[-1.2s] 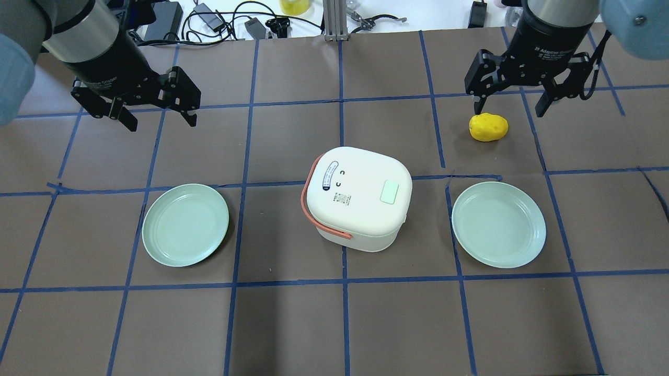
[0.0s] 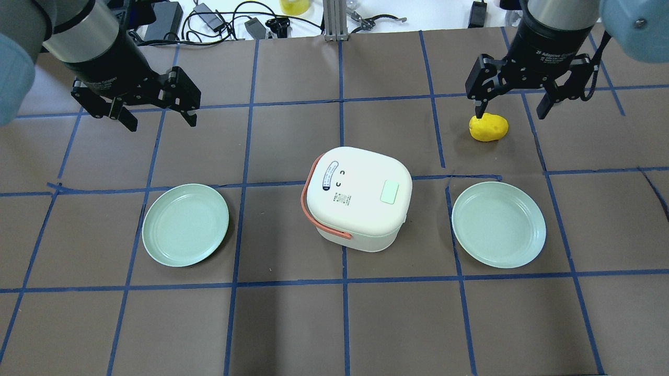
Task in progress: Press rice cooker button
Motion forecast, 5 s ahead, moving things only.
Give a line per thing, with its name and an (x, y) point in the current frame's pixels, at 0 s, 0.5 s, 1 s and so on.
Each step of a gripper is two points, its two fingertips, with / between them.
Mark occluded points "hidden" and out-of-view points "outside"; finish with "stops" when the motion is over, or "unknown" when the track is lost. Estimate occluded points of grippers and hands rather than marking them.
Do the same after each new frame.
white rice cooker lid: (359, 191) (359, 191) (359, 191) (359, 191) (359, 191) (359, 191) (359, 191) (360, 189) (349, 178) (318, 156) (317, 155)
robot's right gripper: (481, 113)/(538, 114) (478, 114)/(535, 115) (457, 129)/(477, 129) (417, 154)/(417, 154) (395, 179)/(396, 179) (393, 185)/(393, 185) (393, 186)/(393, 186) (392, 185)/(392, 185) (387, 140)/(410, 142) (411, 103)/(466, 107) (454, 89)/(510, 94)

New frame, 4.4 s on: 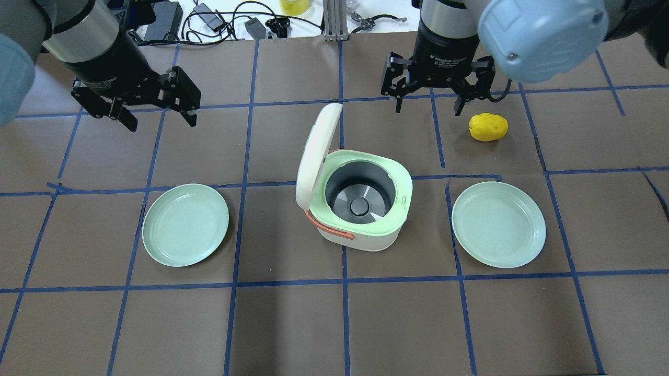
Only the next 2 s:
robot's right gripper: (402, 109)/(453, 112) (447, 90)/(503, 95) (469, 89)/(525, 96) stops

